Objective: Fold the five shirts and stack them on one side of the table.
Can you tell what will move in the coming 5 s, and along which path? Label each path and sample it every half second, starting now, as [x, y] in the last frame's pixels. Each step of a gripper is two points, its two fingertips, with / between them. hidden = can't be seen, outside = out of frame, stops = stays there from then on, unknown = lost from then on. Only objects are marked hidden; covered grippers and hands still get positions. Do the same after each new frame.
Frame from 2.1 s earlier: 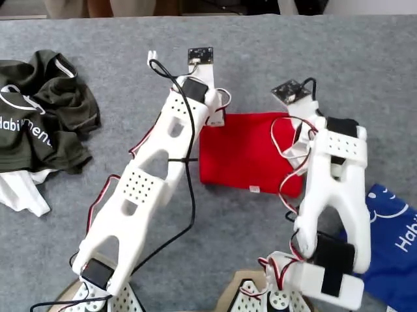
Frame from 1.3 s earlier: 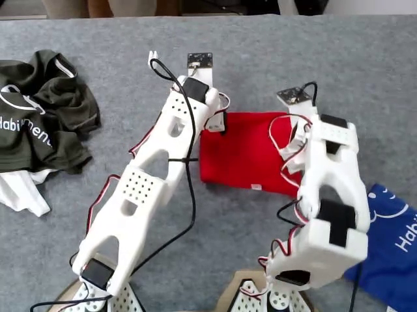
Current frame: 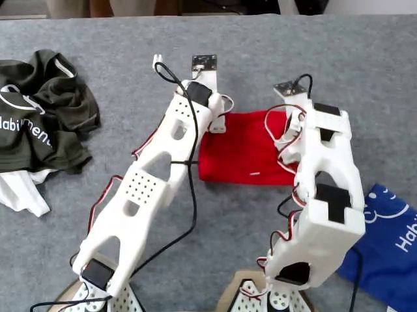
red shirt: [252, 147] [282, 142] [346, 166] [380, 203] [389, 224] [391, 233] [392, 240] stops
left gripper: [207, 144]/[211, 144] [233, 143]/[237, 143] [290, 161]/[295, 162] [335, 194]/[339, 196] [336, 196]/[343, 198] [317, 175]/[330, 176] [270, 144]/[288, 144] [117, 88]/[137, 85] [8, 102]/[27, 94] [1, 119]/[21, 108] [1, 128]/[9, 123]
right gripper: [296, 163]/[300, 161] [326, 152]/[331, 151] [395, 178]/[400, 179] outside outside outside outside [328, 184]/[343, 182] [302, 166]/[316, 159] stops

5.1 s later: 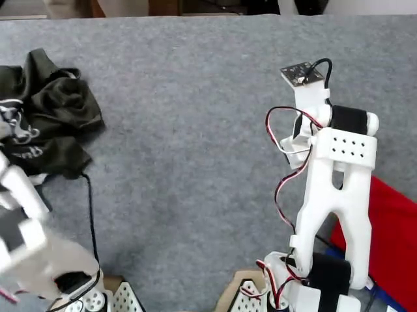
dark olive printed shirt: [40, 118] [55, 151] [65, 172] [69, 175] [73, 178] [76, 180] [77, 180] [77, 179] [77, 179] [87, 178] [130, 174]
left gripper: [1, 130]/[7, 127] [62, 170]/[67, 169] [87, 198]/[93, 197] [62, 208]/[67, 206] [36, 218]/[42, 216] [21, 224]/[26, 221] [21, 224]/[26, 221] [25, 228]/[30, 222] [26, 229]/[31, 222] [26, 229]/[31, 222] [49, 218]/[57, 207]
right gripper: [302, 166]/[315, 159] [295, 162]/[308, 154] [269, 159]/[281, 150] [212, 160]/[223, 149] [156, 160]/[166, 148] [124, 157]/[129, 149] [140, 136]/[144, 131] [143, 133]/[152, 122] [131, 154]/[136, 148] [164, 142]/[169, 137] [223, 139]/[228, 135]

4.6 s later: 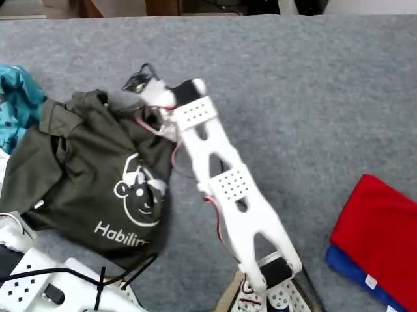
dark olive printed shirt: [90, 178] [140, 173] [184, 170] [202, 175] [204, 174] [204, 174] [204, 174] [203, 175] [202, 175] [202, 175] [200, 179]
left gripper: [26, 229]/[31, 222] [55, 216]/[64, 204] [78, 204]/[90, 188] [85, 198]/[99, 181] [102, 195]/[114, 175] [104, 196]/[115, 176] [106, 197]/[115, 178] [104, 194]/[110, 183] [97, 189]/[101, 184] [92, 188]/[96, 183] [78, 192]/[82, 187]
right gripper: [173, 138]/[178, 133] [236, 139]/[241, 135] [292, 146]/[297, 143] [316, 172]/[321, 170] [314, 177]/[319, 174] [314, 177]/[319, 174] [314, 177]/[319, 174] [314, 177]/[319, 174] [314, 167]/[325, 163] [271, 147]/[286, 141] [236, 138]/[248, 132]

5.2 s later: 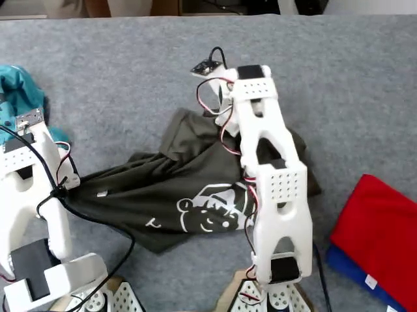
dark olive printed shirt: [199, 181] [200, 183] [201, 184] [201, 183] [201, 183] [201, 183] [197, 165] [193, 147] [197, 116] [222, 120] [230, 162]
left gripper: [70, 194]/[74, 189] [69, 194]/[74, 190] [69, 194]/[74, 190] [69, 194]/[74, 190] [69, 194]/[74, 190] [69, 194]/[74, 190] [58, 175]/[63, 171] [48, 156]/[52, 152] [39, 89]/[43, 84] [14, 58]/[18, 54] [8, 103]/[12, 98]
right gripper: [231, 138]/[241, 133] [240, 156]/[247, 152] [233, 149]/[242, 144] [216, 124]/[229, 117] [205, 134]/[218, 126] [206, 133]/[211, 129] [217, 95]/[222, 92] [227, 57]/[232, 54] [295, 21]/[302, 18] outside outside

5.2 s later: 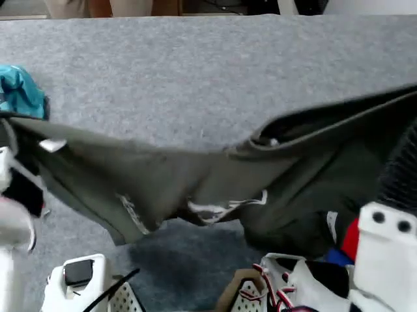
dark olive printed shirt: [231, 181] [201, 130] [189, 114] [191, 125] [197, 143] [200, 149] [203, 156] [204, 158] stops
left gripper: [8, 127]/[12, 122] [59, 88]/[63, 83] [72, 53]/[76, 49] [78, 69]/[82, 66] [96, 99]/[101, 97] [96, 125]/[101, 123] [96, 151]/[101, 149] [98, 171]/[102, 171] [100, 190]/[104, 192] [99, 194]/[110, 195] [94, 191]/[111, 191]
right gripper: outside outside [270, 21]/[276, 18] [268, 37]/[273, 33] [274, 63]/[280, 59] [288, 84]/[293, 80] [301, 104]/[306, 101] [302, 140]/[307, 136] [301, 179]/[306, 175] [298, 191]/[305, 185] [296, 199]/[305, 191]

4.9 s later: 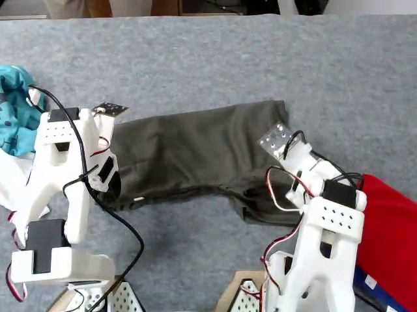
left gripper: [98, 196]/[115, 197] [78, 172]/[94, 169] [79, 161]/[96, 153] [82, 163]/[99, 155] [86, 162]/[103, 153] [105, 151]/[119, 141] [100, 140]/[112, 131] [98, 136]/[104, 132] [99, 132]/[109, 126] [110, 148]/[124, 142] [116, 170]/[128, 163]
right gripper: [295, 200]/[304, 193] [297, 193]/[310, 183] [276, 191]/[289, 182] [274, 208]/[288, 199] [274, 210]/[287, 201] [284, 163]/[296, 153] [279, 132]/[292, 124] [276, 123]/[288, 116] [277, 122]/[289, 115] [278, 136]/[290, 128] [277, 154]/[289, 146]

